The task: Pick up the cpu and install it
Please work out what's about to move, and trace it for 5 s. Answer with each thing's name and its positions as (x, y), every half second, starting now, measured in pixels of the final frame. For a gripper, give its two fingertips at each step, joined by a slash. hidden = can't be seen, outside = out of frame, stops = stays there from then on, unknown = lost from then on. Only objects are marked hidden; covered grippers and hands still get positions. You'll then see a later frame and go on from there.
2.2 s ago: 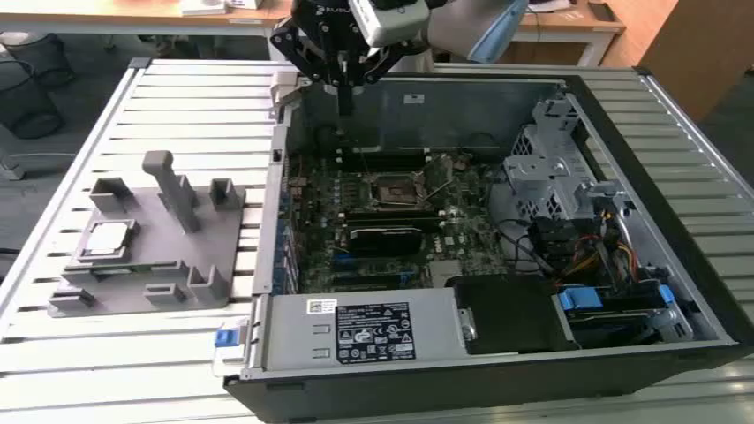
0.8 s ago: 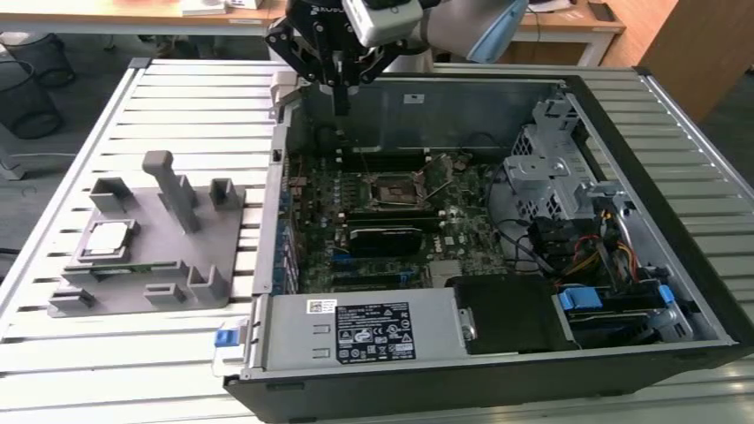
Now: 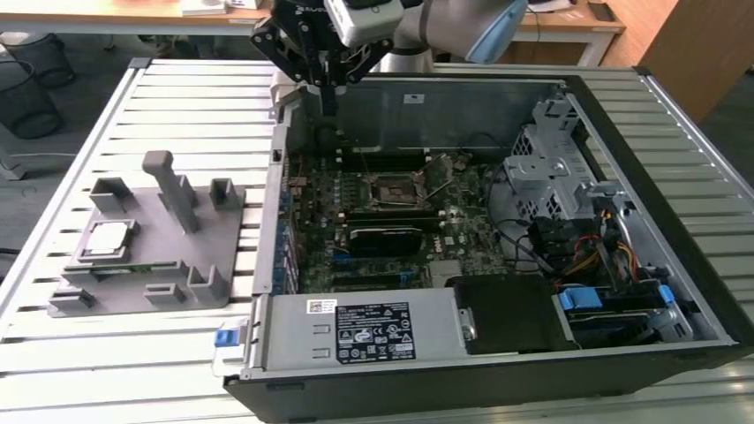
gripper: (332, 119)/(332, 119) (327, 119)/(327, 119) (323, 119)/(322, 119) (319, 119)/(318, 119) (315, 120)/(314, 119) (309, 120)/(309, 120) (303, 120)/(302, 120) (295, 120)/(295, 120) (288, 120)/(288, 120) (282, 120)/(282, 120) (276, 120)/(276, 120)

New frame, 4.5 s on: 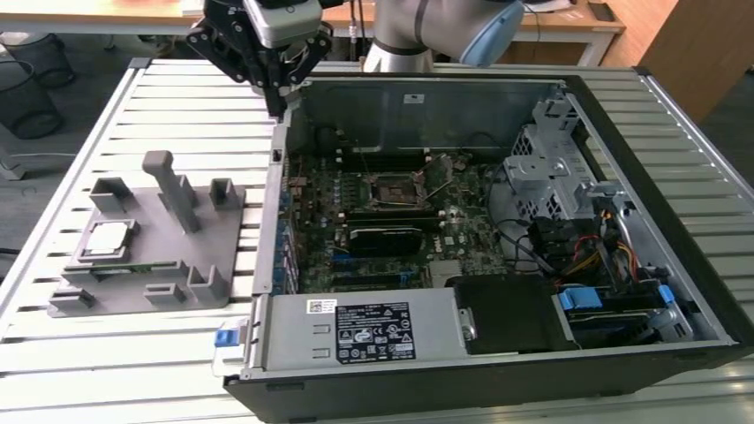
gripper: (282, 120)/(282, 120) (276, 120)/(276, 120) (271, 120)/(270, 120) (265, 120)/(264, 120) (259, 120)/(258, 120) (252, 120)/(252, 120) (246, 121)/(246, 121) (240, 121)/(239, 121) (234, 121)/(233, 121) (227, 121)/(226, 121) (221, 121)/(220, 121)

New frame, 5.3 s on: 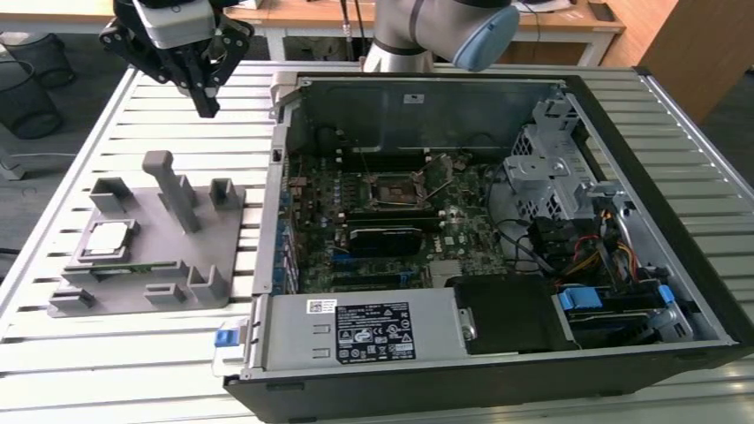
gripper: (217, 121)/(216, 121) (210, 121)/(210, 121) (205, 122)/(205, 122) (201, 124)/(201, 124) (196, 125)/(196, 125) (188, 126)/(188, 126) (180, 127)/(179, 127) (173, 127)/(172, 127) (166, 127)/(165, 127) (157, 128)/(157, 128) (149, 128)/(148, 128)

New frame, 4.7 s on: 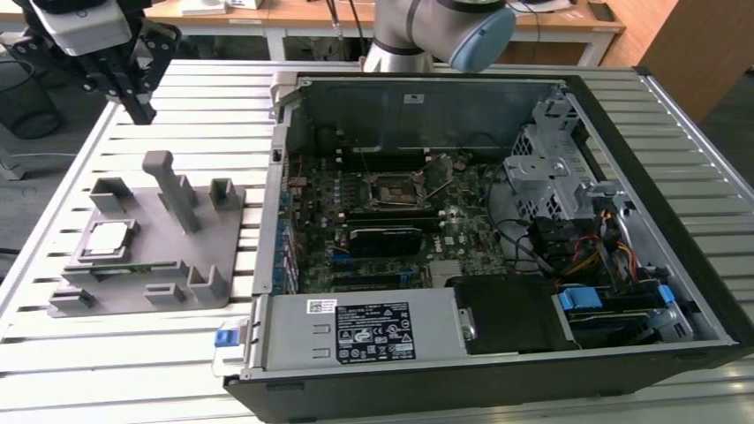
gripper: (154, 128)/(153, 128) (145, 128)/(145, 128) (137, 129)/(136, 129) (130, 130)/(129, 130) (124, 131)/(123, 131) (118, 132)/(117, 132) (112, 133)/(111, 133) (106, 135)/(105, 135) (100, 137)/(99, 137) (94, 138)/(93, 138) (87, 139)/(87, 139)

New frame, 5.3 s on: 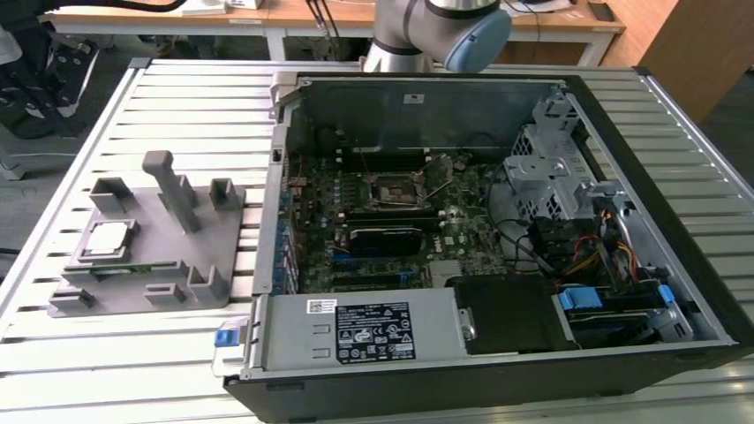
gripper: (83, 140)/(82, 140) (75, 141)/(74, 141) (62, 141)/(62, 141) (53, 142)/(53, 142) (45, 142)/(45, 142) (38, 142)/(37, 142) (33, 142)/(32, 142) (28, 143)/(28, 143) (25, 144)/(25, 144) (26, 148)/(25, 148) (27, 151)/(27, 151)

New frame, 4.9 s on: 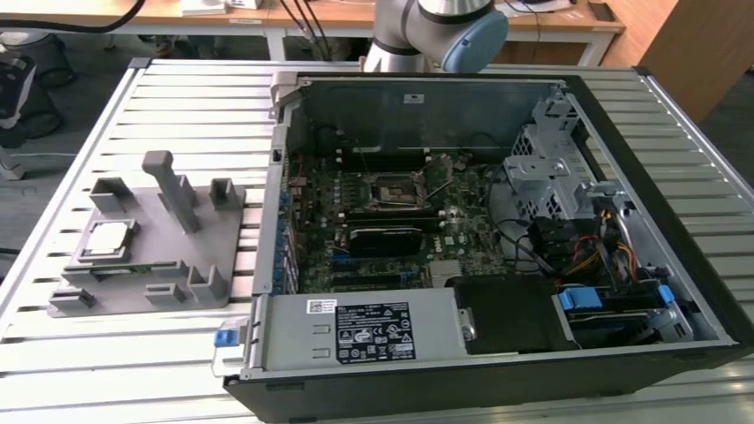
gripper: (27, 150)/(27, 150) (29, 152)/(27, 152) (40, 154)/(17, 155) (51, 155)/(5, 157) (59, 157)/(2, 160) (61, 161)/(4, 164) (62, 166)/(6, 168) (65, 169)/(9, 172) (67, 172)/(12, 175) (69, 175)/(14, 177) (71, 179)/(17, 181)

